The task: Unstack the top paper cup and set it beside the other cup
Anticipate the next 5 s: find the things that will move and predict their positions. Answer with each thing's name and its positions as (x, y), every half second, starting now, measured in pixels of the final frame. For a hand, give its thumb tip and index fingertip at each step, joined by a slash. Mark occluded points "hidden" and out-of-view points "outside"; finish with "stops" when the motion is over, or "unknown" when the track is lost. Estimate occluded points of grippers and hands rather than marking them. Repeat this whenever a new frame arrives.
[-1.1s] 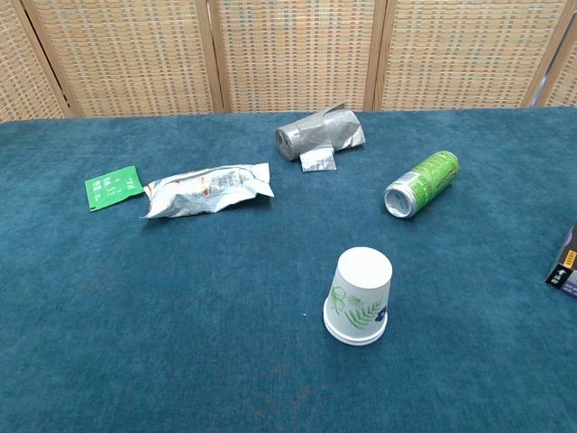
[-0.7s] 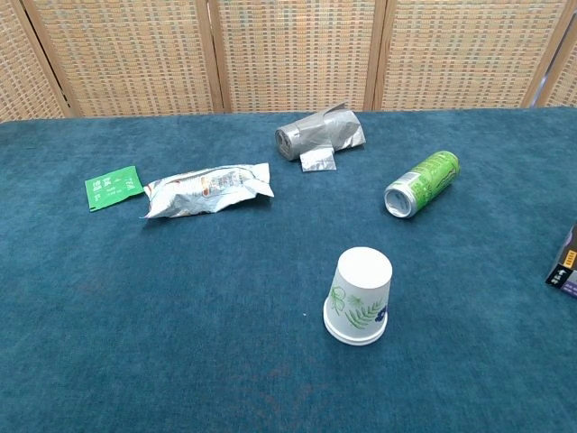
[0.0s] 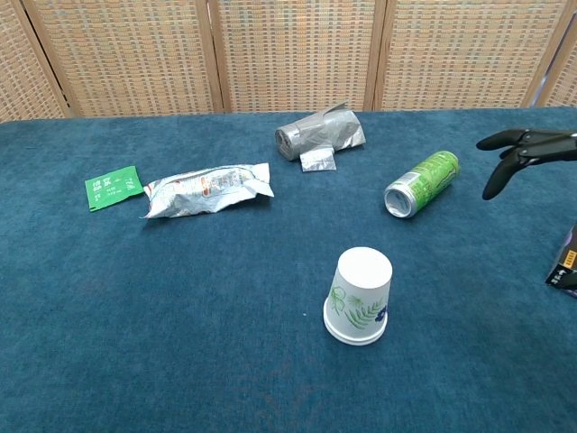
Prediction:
white paper cup with green leaf print: (358, 295) (358, 295) (358, 295) (358, 295) (358, 295) (356, 297) (349, 292) (344, 249) (373, 215) (436, 259) (443, 292)
white paper cup with blue print: (357, 299) (357, 299) (357, 299) (357, 299) (357, 299) (355, 301) (348, 304) (341, 304) stops
right robot hand: (556, 285)/(485, 198) (453, 288)/(408, 216) (391, 296)/(360, 228) (372, 295)/(345, 232) (367, 297)/(344, 243) (363, 298)/(346, 254) (356, 293)/(339, 248) (356, 249)/(334, 200) (389, 212)/(366, 163) (454, 259)/(428, 215) (469, 285)/(429, 223)

